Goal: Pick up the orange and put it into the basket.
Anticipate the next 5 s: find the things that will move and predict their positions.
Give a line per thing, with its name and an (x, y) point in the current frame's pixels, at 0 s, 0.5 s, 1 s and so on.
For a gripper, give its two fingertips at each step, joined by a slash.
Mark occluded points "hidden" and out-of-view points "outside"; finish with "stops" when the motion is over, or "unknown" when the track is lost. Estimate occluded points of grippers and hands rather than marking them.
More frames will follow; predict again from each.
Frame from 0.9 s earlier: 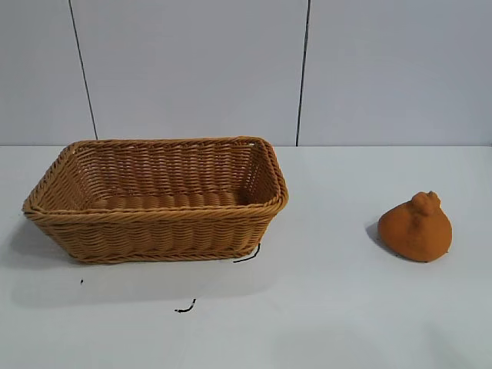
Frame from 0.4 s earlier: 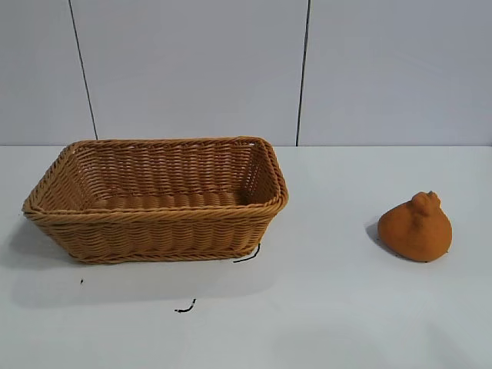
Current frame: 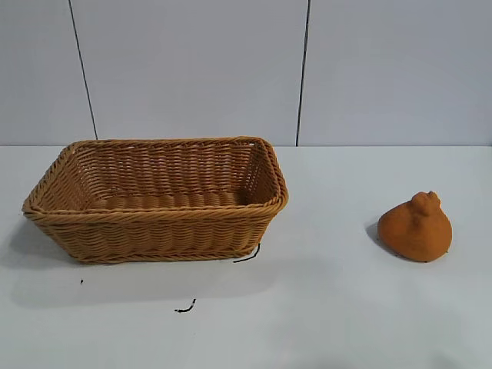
orange with knobby top: (415, 229) (415, 229) (415, 229) (414, 228) (415, 200) (400, 99) (340, 78) (227, 97) (197, 167) (197, 199) (198, 202)
black robot gripper: outside outside outside (392, 228)/(452, 230) (412, 205)/(438, 193) (397, 103)/(422, 91) (337, 81)/(362, 68) (226, 103)/(249, 89) (194, 171)/(216, 157) (171, 159)/(226, 146) (236, 89)/(297, 78)

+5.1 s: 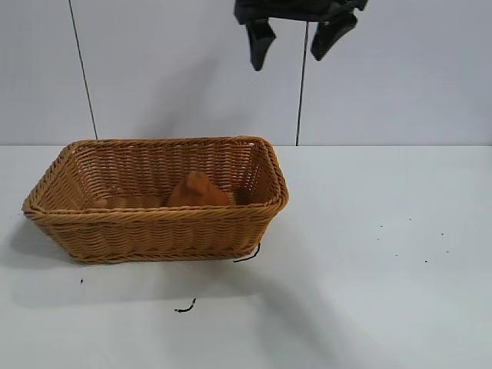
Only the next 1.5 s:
black robot gripper: (258, 70)/(317, 60) (382, 77)/(445, 75) (443, 164)/(472, 161) (487, 228)/(490, 223)

